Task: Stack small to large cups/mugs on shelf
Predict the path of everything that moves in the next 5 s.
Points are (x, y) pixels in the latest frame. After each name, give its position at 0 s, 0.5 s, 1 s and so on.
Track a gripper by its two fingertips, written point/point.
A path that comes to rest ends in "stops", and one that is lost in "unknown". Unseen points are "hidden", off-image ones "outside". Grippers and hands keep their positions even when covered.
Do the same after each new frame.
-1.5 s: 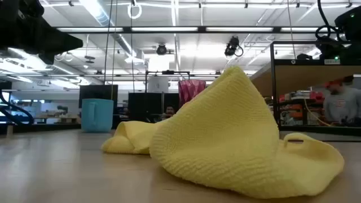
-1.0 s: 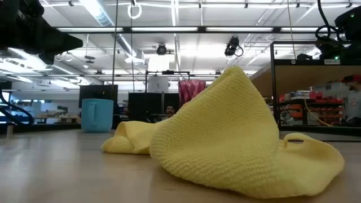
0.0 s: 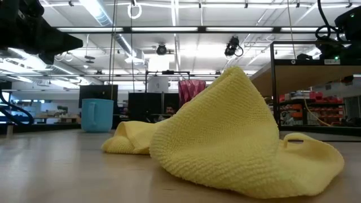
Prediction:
robot's left gripper: (83, 44)/(82, 42) (83, 42)/(83, 41) (84, 40)/(83, 38) (85, 36)/(85, 34) (86, 41)/(86, 39) stops
robot's right gripper: (299, 79)/(303, 79) (299, 79)/(303, 79) (299, 79)/(303, 79) (299, 79)/(303, 79) (299, 79)/(303, 79) (297, 59)/(301, 63) (317, 11)/(315, 16) (317, 10)/(316, 16) outside outside outside

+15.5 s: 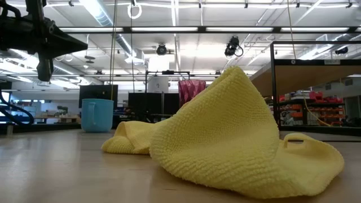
clear glass mug: hidden (297, 2) (247, 21) (262, 29) (271, 47) (290, 38) (298, 36) (294, 43) (292, 46) stops
robot's right gripper: outside outside (253, 20)/(253, 20) (269, 26)/(269, 26) (278, 43)/(278, 43) (293, 28)/(293, 28) (300, 34)/(300, 34) (295, 40)/(295, 40) (294, 43)/(294, 43) (295, 42)/(296, 42) (296, 40)/(297, 41)

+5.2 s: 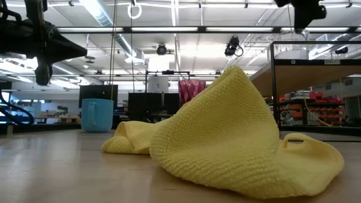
clear glass mug: (292, 48) (292, 48) (292, 48) (292, 48) (285, 51) (279, 54) (279, 54) (279, 54) (279, 54) (280, 53) (286, 49)
robot's left gripper: (87, 53)/(87, 51) (88, 36)/(87, 33) (88, 35)/(87, 32) (88, 35)/(87, 33) (88, 36)/(87, 33) (88, 36)/(87, 34) (87, 40)/(87, 38) stops
robot's right gripper: (297, 31)/(298, 34) outside (332, 29)/(332, 29) (311, 38)/(311, 38) (307, 39)/(307, 39) (297, 39)/(297, 39) (294, 27)/(297, 29) (286, 42)/(292, 44) (283, 50)/(288, 51) (287, 52)/(287, 52) (293, 44)/(293, 44)

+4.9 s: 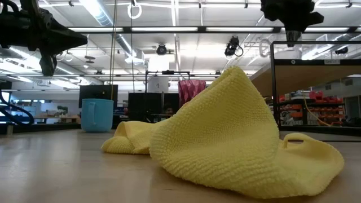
clear glass mug: (284, 50) (292, 46) (296, 47) stops
robot's left gripper: (87, 41)/(87, 39) (87, 42)/(87, 40) (87, 43)/(87, 41) (87, 43)/(87, 41) (87, 43)/(87, 41) (88, 40)/(88, 37) (84, 1)/outside (76, 11)/(77, 11) (88, 34)/(89, 33) (99, 76)/(101, 75) (91, 92)/(96, 91)
robot's right gripper: (291, 47)/(291, 47) (300, 50)/(300, 50) (302, 45)/(302, 45) (301, 44)/(302, 45) (301, 43)/(303, 44) (309, 33)/(312, 35) (307, 20)/(309, 22) outside/(289, 1) outside outside outside

